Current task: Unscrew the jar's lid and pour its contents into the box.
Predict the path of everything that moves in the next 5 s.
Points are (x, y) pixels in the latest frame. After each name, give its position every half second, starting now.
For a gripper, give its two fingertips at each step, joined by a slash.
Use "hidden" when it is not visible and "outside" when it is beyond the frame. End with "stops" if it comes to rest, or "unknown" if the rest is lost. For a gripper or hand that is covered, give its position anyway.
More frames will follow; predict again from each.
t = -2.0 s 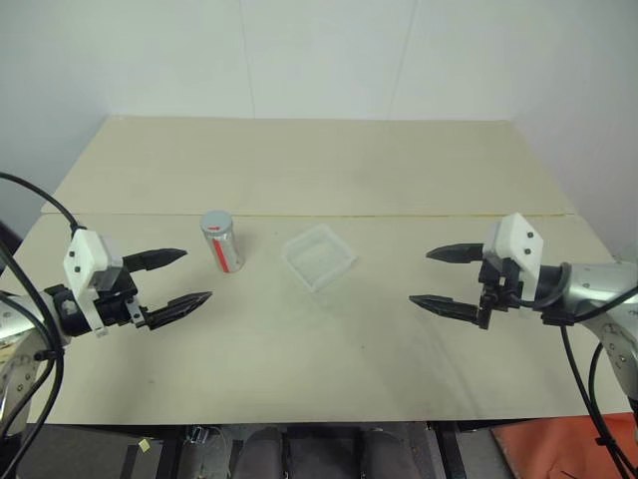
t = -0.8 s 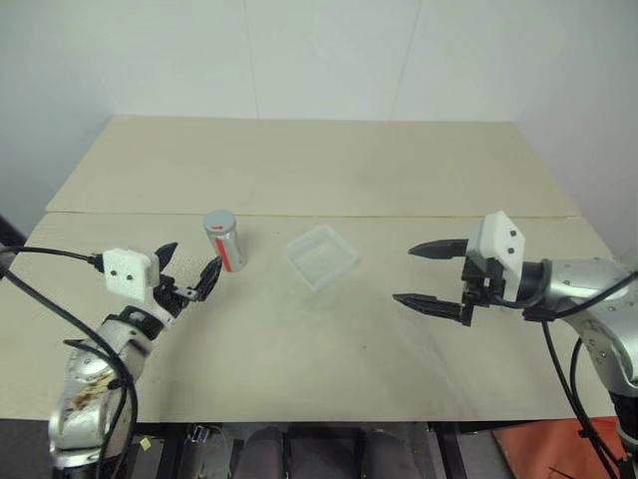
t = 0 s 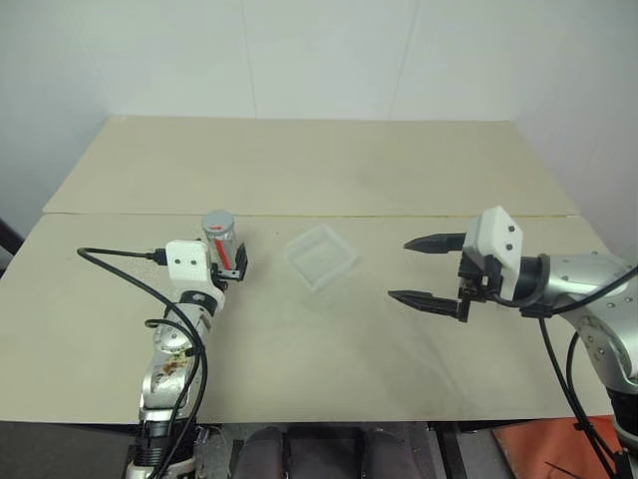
silver jar with red stripe: (225, 245) (225, 245) (228, 243) (231, 241) (242, 244) (280, 262) (281, 262) (281, 265) (294, 281) (300, 297) (300, 300)
gray lid with red arrow: (218, 222) (218, 222) (222, 220) (226, 217) (236, 213) (275, 233) (277, 233) (277, 235) (289, 253) (297, 268) (299, 273)
left gripper: (199, 238)/(243, 242) (206, 230)/(251, 230) (213, 226)/(246, 226) (221, 223)/(247, 225) (248, 219)/(267, 235) (294, 242)/(303, 264) (296, 242)/(305, 263) (297, 245)/(306, 266) (310, 262)/(318, 285) (319, 279)/(324, 304) (320, 282)/(326, 309)
right gripper: (403, 246)/(388, 292) (401, 245)/(386, 293) (401, 244)/(386, 292) (391, 242)/(377, 291) (345, 230)/(332, 283) (284, 210)/(265, 260) (275, 202)/(250, 244) (266, 215)/(251, 246) (275, 234)/(264, 267) (278, 249)/(277, 289) (277, 255)/(285, 296)

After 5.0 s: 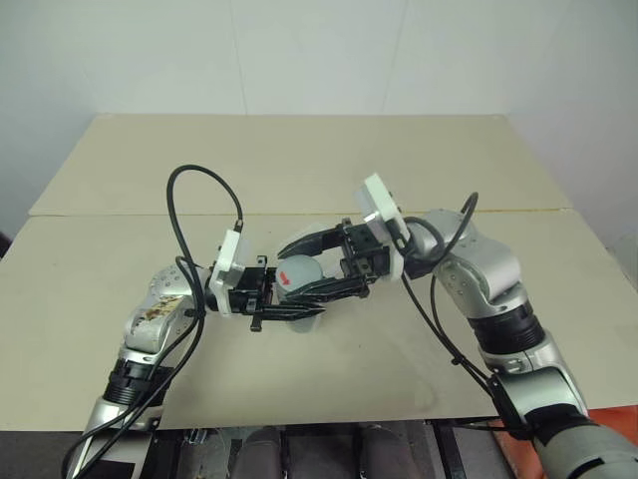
silver jar with red stripe: (300, 300) (293, 293) (286, 285) (285, 283) (284, 283) (279, 278) stops
gray lid with red arrow: (299, 273) (290, 266) (282, 258) (280, 256) (280, 255) (274, 251) stops
left gripper: (320, 282)/(326, 309) (314, 273)/(319, 300) (308, 263)/(312, 290) (306, 261)/(310, 288) (306, 261)/(309, 287) (299, 257)/(303, 282) stops
right gripper: (277, 255)/(285, 296) (275, 242)/(274, 288) (273, 228)/(263, 280) (264, 224)/(244, 270) (272, 225)/(251, 271) (295, 222)/(275, 267) (299, 216)/(277, 260) (282, 214)/(259, 260) (270, 219)/(248, 265) (276, 221)/(254, 266) (285, 222)/(263, 268)

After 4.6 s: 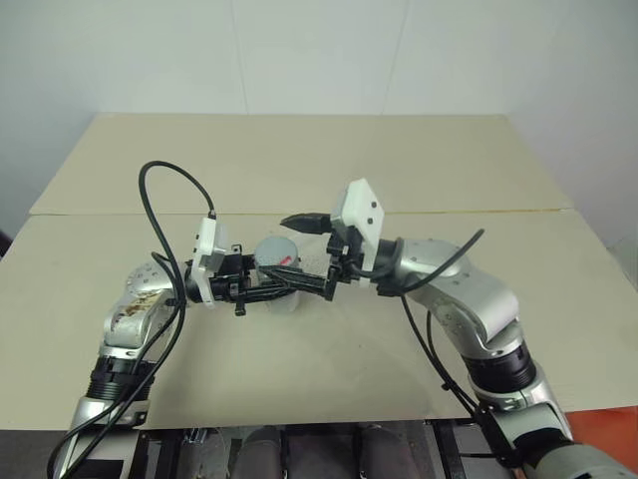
right gripper: (280, 222)/(258, 267) (286, 222)/(264, 268) (292, 223)/(270, 269) (287, 222)/(266, 269) (291, 224)/(270, 270) (296, 226)/(275, 271) (305, 226)/(284, 270) (319, 229)/(300, 273) (282, 218)/(262, 266) (271, 224)/(249, 269) (274, 222)/(252, 268)

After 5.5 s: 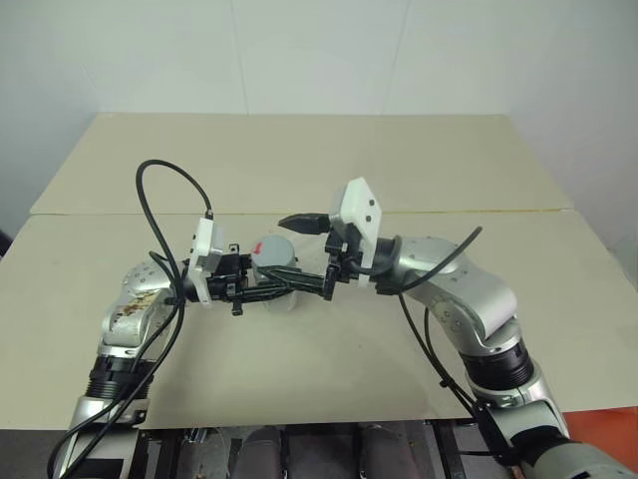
silver jar with red stripe: (276, 280) (276, 280) (276, 280) (276, 280) (276, 280) (275, 280) (275, 283) (270, 299) (257, 253) (261, 249) (268, 207)
gray lid with red arrow: (273, 253) (273, 253) (273, 254) (273, 254) (273, 254) (272, 253) (272, 255) (283, 215) (379, 221) (403, 257) (407, 258)
left gripper: (298, 259)/(300, 285) (298, 260)/(300, 286) (298, 260)/(300, 286) (298, 260)/(300, 286) (298, 260)/(300, 286) (297, 259)/(299, 285) (297, 263)/(299, 290) (291, 282)/(293, 309) (275, 235)/(282, 259) (279, 229)/(288, 252) (283, 187)/(296, 214)
right gripper: (278, 223)/(256, 268) (280, 224)/(259, 270) (275, 223)/(256, 272) (270, 224)/(250, 272) (265, 226)/(245, 271) (262, 231)/(248, 266) (260, 234)/(249, 268) (273, 188)/(260, 228) (381, 203)/(356, 218) (399, 241)/(383, 249) (406, 232)/(379, 255)

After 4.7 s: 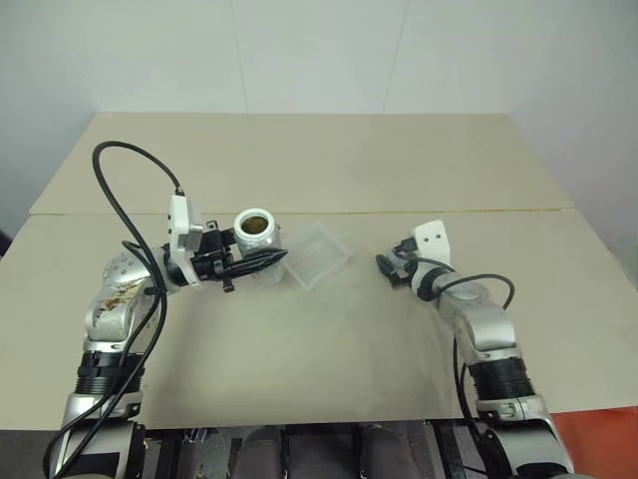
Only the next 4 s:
silver jar with red stripe: (261, 247) (273, 180) (322, 182) (319, 179) (293, 180) (254, 202) (241, 224) (239, 233) (238, 235)
left gripper: (279, 229)/(288, 251) (285, 160)/(301, 190) (339, 178)/(349, 185) (337, 174)/(347, 179) (303, 162)/(316, 181) (249, 183)/(273, 197) (230, 208)/(259, 212) (223, 220)/(266, 227) (223, 242)/(261, 258)
right gripper: (409, 237)/(377, 255) (404, 229)/(380, 255) (387, 225)/(370, 256) (384, 219)/(366, 250) (380, 216)/(362, 247) (379, 218)/(361, 250) (383, 223)/(365, 255) (383, 226)/(366, 260) (383, 231)/(365, 266)

